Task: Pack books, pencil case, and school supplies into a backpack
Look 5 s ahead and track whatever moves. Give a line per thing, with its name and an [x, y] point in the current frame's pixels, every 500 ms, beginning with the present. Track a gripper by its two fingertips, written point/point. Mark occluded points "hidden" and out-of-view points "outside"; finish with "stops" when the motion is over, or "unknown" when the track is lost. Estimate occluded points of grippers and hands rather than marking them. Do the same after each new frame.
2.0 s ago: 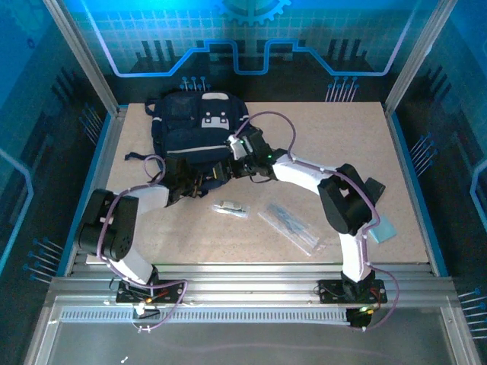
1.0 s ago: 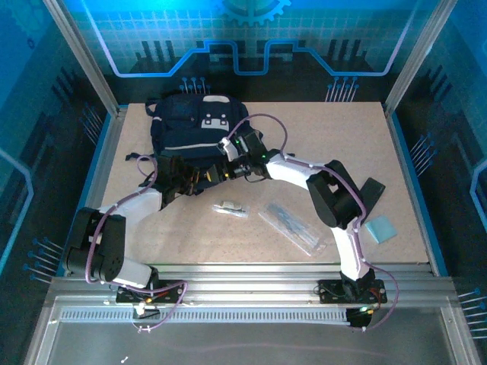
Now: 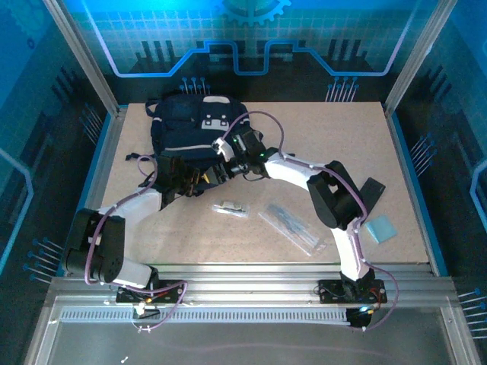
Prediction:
navy blue backpack: [199, 143] [199, 144] [199, 144] [199, 144] [202, 144] [202, 143] [203, 143] [203, 143] [204, 149] [212, 154] [238, 151]
left gripper: [198, 190]/[196, 193] [196, 191]/[194, 194] [193, 192]/[192, 195] [194, 189]/[193, 192] [191, 186]/[189, 189] [191, 186]/[190, 189] [191, 185]/[190, 188] [192, 184]/[190, 187] [190, 193]/[189, 196] [190, 196]/[188, 199] [196, 170]/[191, 177]
right gripper: [202, 178]/[205, 182] [203, 180]/[205, 183] [204, 182]/[206, 185] [221, 183]/[223, 186] [245, 172]/[247, 175] [248, 165]/[250, 168] [251, 158]/[252, 161] [253, 151]/[254, 154] [251, 147]/[252, 151] [254, 148]/[255, 152] [275, 165]/[277, 170]

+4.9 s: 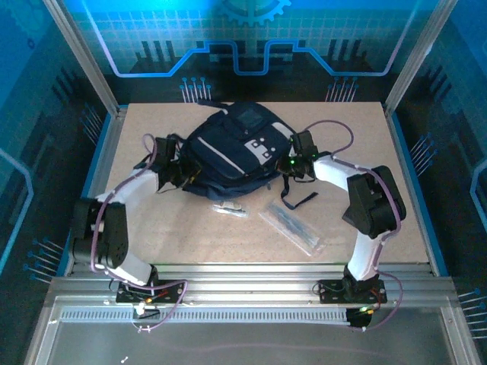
navy blue backpack: [238, 151] [240, 149] [240, 149] [240, 148] [241, 147] [243, 146] [242, 146] [242, 145] stops
left gripper: [194, 177]/[192, 181] [204, 142]/[188, 163] [227, 156]/[208, 179] [225, 155]/[207, 179] [221, 151]/[206, 176] [222, 148]/[206, 172] [239, 158]/[227, 177] [255, 169]/[248, 182] [254, 169]/[251, 180] [253, 173]/[251, 179] [244, 173]/[242, 178]
right gripper: [276, 165]/[277, 169] [272, 167]/[275, 175] [253, 160]/[263, 170] [251, 162]/[263, 171] [243, 166]/[259, 175] [235, 173]/[253, 178] [256, 166]/[271, 175] [276, 160]/[289, 172] [282, 160]/[294, 170] [283, 160]/[294, 170] [283, 154]/[294, 164]

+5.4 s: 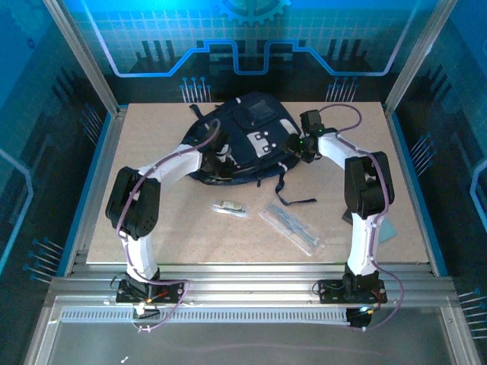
left gripper: [234, 173]/[233, 177] [239, 172]/[237, 176] [244, 171]/[242, 176] [248, 170]/[247, 175] [254, 171]/[253, 176] [260, 172]/[258, 177] [266, 173]/[264, 177] [266, 173]/[264, 177] [243, 173]/[241, 177] [220, 167]/[218, 171] [208, 155]/[207, 161]
right gripper: [282, 148]/[293, 157] [276, 153]/[287, 163] [269, 159]/[280, 169] [263, 164]/[274, 176] [271, 156]/[283, 168] [279, 148]/[292, 159] [283, 145]/[297, 156] [275, 158]/[289, 170] [274, 159]/[287, 168] [272, 158]/[285, 167] [270, 155]/[282, 162]

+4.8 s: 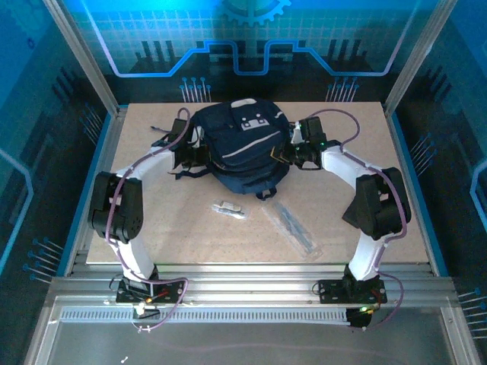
left gripper: [212, 159]/[211, 163] [202, 150]/[201, 157] [240, 142]/[235, 158] [262, 154]/[255, 170] [262, 161]/[254, 175] [266, 163]/[258, 176] [262, 166]/[258, 173] [251, 158]/[249, 163] [243, 142]/[242, 146] [241, 138]/[239, 142] [240, 136]/[239, 141]
right gripper: [271, 155]/[283, 163] [268, 155]/[281, 161] [265, 151]/[285, 160] [298, 164]/[318, 173] [303, 171]/[323, 178] [305, 173]/[324, 180] [307, 173]/[326, 180] [315, 171]/[336, 181] [317, 178]/[339, 187] [292, 203]/[317, 205] [273, 235]/[299, 225]

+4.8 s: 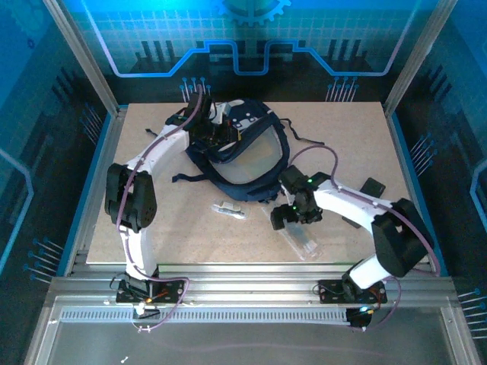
long clear plastic stationery pouch: [291, 228] [292, 228] [295, 225] [301, 221] [301, 207] [278, 183] [247, 162] [245, 163] [245, 162] [240, 155] [236, 148]
right gripper: [274, 228]/[300, 222] [275, 240]/[297, 229] [286, 232]/[297, 227] [296, 224]/[301, 224] [296, 208]/[300, 211] [274, 180]/[277, 183] [244, 155]/[247, 158] [248, 154]/[257, 161] [248, 165]/[258, 173] [245, 160]/[252, 166] [246, 147]/[251, 153]

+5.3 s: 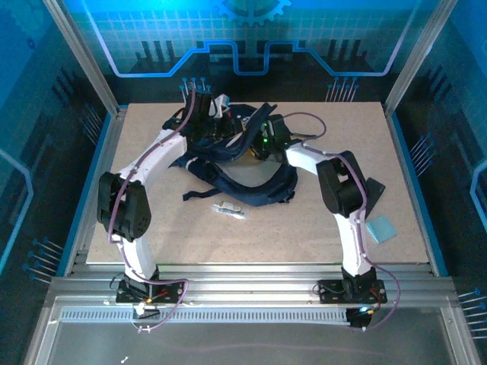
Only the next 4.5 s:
black rectangular pencil case: [364, 202] [364, 202] [364, 202] [364, 202] [363, 202] [363, 201] [366, 202] [364, 201] [329, 182] [293, 163]
right gripper: [247, 147]/[253, 154] [280, 142]/[298, 153] [338, 174]/[359, 185] [343, 187]/[369, 200] [345, 189]/[370, 202] [342, 188]/[369, 201] [345, 194]/[370, 208] [346, 197]/[368, 211] [315, 178]/[334, 190] [284, 160]/[301, 170]

